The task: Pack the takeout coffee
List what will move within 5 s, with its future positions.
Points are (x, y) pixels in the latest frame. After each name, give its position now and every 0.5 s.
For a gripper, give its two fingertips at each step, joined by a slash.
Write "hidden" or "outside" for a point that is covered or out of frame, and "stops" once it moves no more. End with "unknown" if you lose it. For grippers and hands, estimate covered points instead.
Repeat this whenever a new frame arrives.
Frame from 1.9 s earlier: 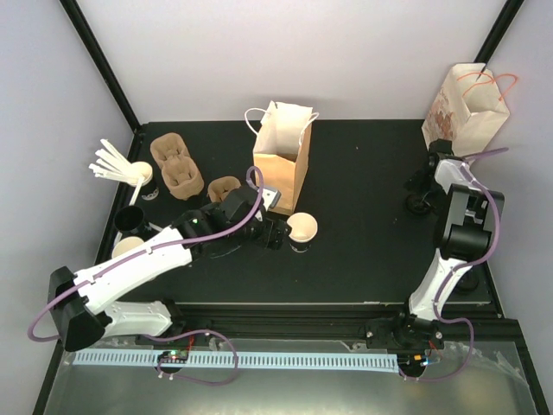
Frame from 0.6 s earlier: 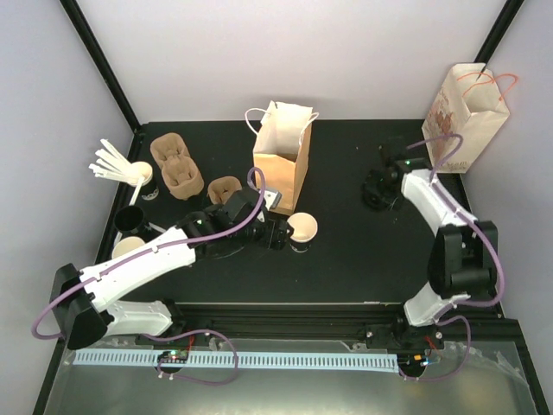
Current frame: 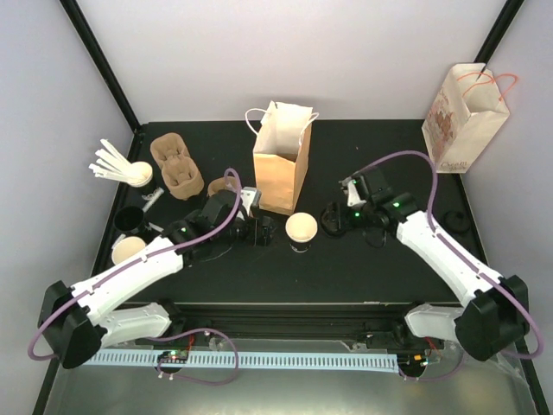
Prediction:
black cup lid: (334, 220) (307, 221) (302, 224) stops
left gripper: (276, 240)/(278, 221) (271, 235)/(272, 220) (274, 232)/(275, 219) (278, 233)/(278, 220) (281, 232)/(281, 219) (284, 232)/(284, 219) (286, 230)/(285, 217) (288, 227)/(287, 214) (292, 223)/(291, 210) stops
right gripper: (327, 209)/(331, 233) (299, 212)/(307, 235) (292, 217)/(304, 237) (288, 219)/(303, 238) (287, 220)/(302, 239) stops

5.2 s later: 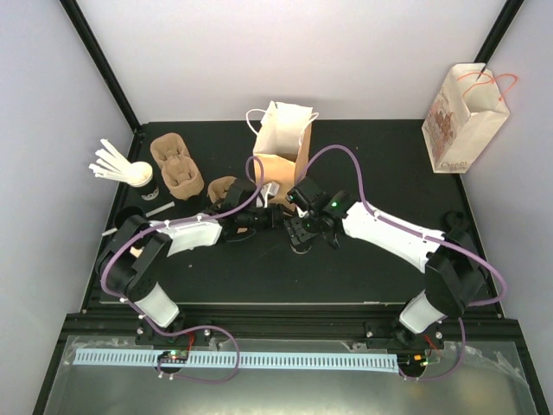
black paper coffee cup: (302, 235) (308, 246) (313, 243) (317, 248) (319, 258) (316, 259) (316, 259) (317, 259) (317, 259) (320, 262) (321, 263)
black cup lid: (302, 230) (310, 241) (314, 240) (317, 243) (320, 253) (318, 253) (318, 253) (319, 254) (320, 256) (323, 261) (324, 262)
left gripper: (296, 224)/(295, 211) (299, 234)/(300, 221) (301, 234)/(302, 220) (302, 238)/(302, 224) (312, 245)/(317, 231) (315, 247)/(320, 232) (315, 248)/(321, 233) (311, 258)/(326, 241) (309, 268)/(332, 252) (311, 270)/(335, 256) (312, 269)/(336, 256)
right gripper: (289, 224)/(301, 244) (296, 234)/(308, 254) (296, 233)/(308, 254) (298, 237)/(312, 258) (306, 247)/(318, 268) (305, 247)/(317, 270) (310, 236)/(320, 256) (325, 228)/(330, 248) (339, 230)/(340, 250) stops

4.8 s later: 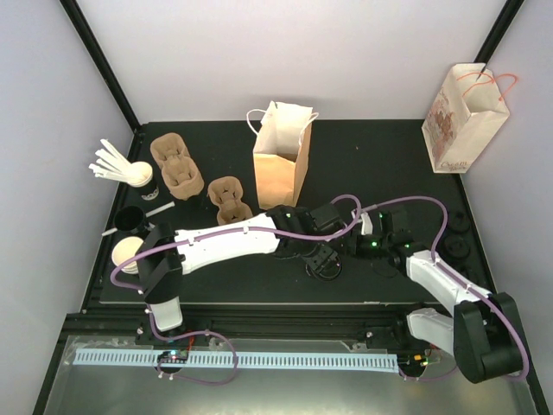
black paper coffee cup: (322, 265) (319, 260) (317, 259) (317, 260) (316, 260) stops
black cup lid: (326, 265) (321, 257) (319, 255) (319, 257) (318, 256) (317, 255) stops
left gripper: (313, 271)/(338, 259) (309, 264)/(334, 250) (312, 270)/(334, 255) (315, 277)/(336, 260) (312, 274)/(333, 257) (311, 271)/(332, 255) (307, 269)/(329, 254) stops
right gripper: (336, 236)/(338, 254) (334, 222)/(334, 241) (335, 227)/(337, 245) (338, 232)/(340, 250) stops

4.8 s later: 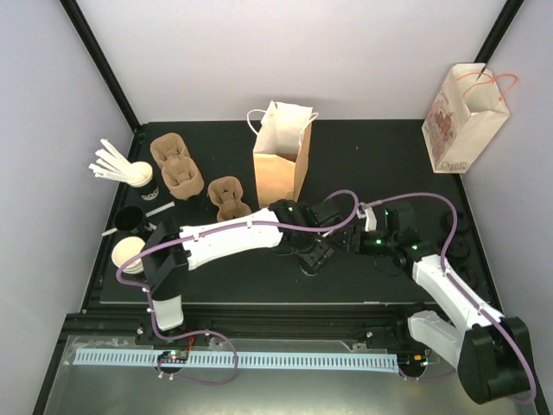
black paper coffee cup: (312, 258) (313, 268) (314, 269) (311, 269) (307, 267) (304, 263) (291, 248) (288, 245) stops
black cup lid: (314, 253) (314, 264) (315, 265) (313, 265) (309, 263) (305, 259) (292, 243) (289, 239) stops
left gripper: (306, 268)/(327, 252) (300, 274)/(327, 264) (301, 275)/(328, 265) (298, 276)/(326, 265) (294, 275)/(322, 265) (292, 271)/(319, 260) (284, 255)/(308, 242) (281, 251)/(304, 238) stops
right gripper: (334, 233)/(336, 251) (338, 237)/(340, 254) (334, 241)/(336, 258) (328, 244)/(329, 260) (322, 244)/(321, 259) (321, 240)/(321, 255) (324, 246)/(325, 260) (318, 244)/(320, 259) (312, 238)/(313, 253) (309, 236)/(311, 251) (307, 234)/(308, 249)

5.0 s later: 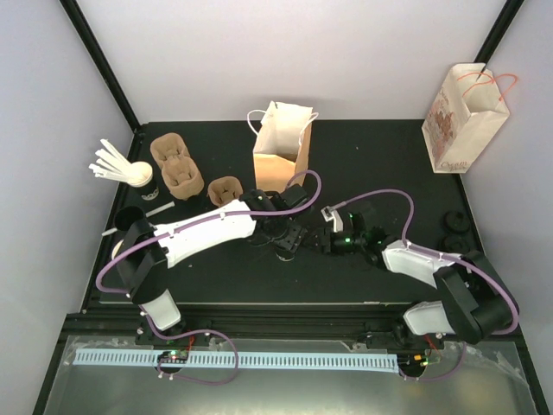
left gripper: (280, 250)/(302, 237) (280, 250)/(302, 237) (280, 250)/(302, 237) (278, 250)/(299, 236) (278, 248)/(300, 235) (282, 246)/(304, 232) (285, 247)/(308, 233) (284, 242)/(308, 228) (261, 233)/(266, 212) (229, 225)/(230, 206) (231, 225)/(232, 206)
right gripper: (307, 234)/(308, 249) (307, 234)/(308, 249) (306, 234)/(308, 248) (303, 232)/(305, 247) (305, 235)/(306, 249) (315, 240)/(316, 254) (317, 241)/(319, 256) (314, 236)/(317, 255) (298, 224)/(306, 244) (277, 228)/(293, 248) (276, 229)/(291, 250)

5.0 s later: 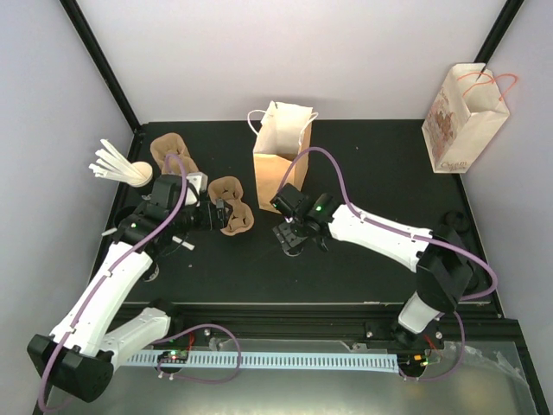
black paper coffee cup: (292, 238) (291, 233) (295, 197) (295, 140) (313, 135) (343, 152) (336, 186) (328, 215) (322, 223) (317, 230) (312, 235)
black cup lid: (292, 232) (292, 227) (301, 194) (305, 140) (324, 135) (356, 153) (344, 185) (334, 214) (326, 222) (321, 231) (316, 237)
brown paper bag with white handles: (283, 158) (283, 158) (283, 158) (283, 159) (309, 172) (307, 194) (298, 206) (298, 215) (308, 217) (317, 224) (321, 233)
brown pulp cup carrier: hidden hidden hidden hidden hidden (303, 216) (297, 219) (293, 222) (300, 223) (306, 221) (311, 223)
left gripper: (231, 225)/(232, 206) (233, 221)/(234, 203) (259, 160)/(259, 148) (269, 146)/(269, 138) (285, 157)/(284, 151) (285, 180)/(287, 175) (283, 199)/(288, 193) (286, 212)/(292, 206) (291, 214)/(297, 208) (293, 217)/(299, 211) (299, 220)/(305, 214)
right gripper: (276, 229)/(291, 250) (278, 224)/(293, 244) (291, 191)/(306, 214) (294, 143)/(308, 167) (310, 140)/(323, 163) (341, 158)/(352, 180) (332, 189)/(346, 210) (319, 211)/(332, 235) (312, 218)/(326, 241) (307, 225)/(322, 248) (303, 230)/(315, 254)

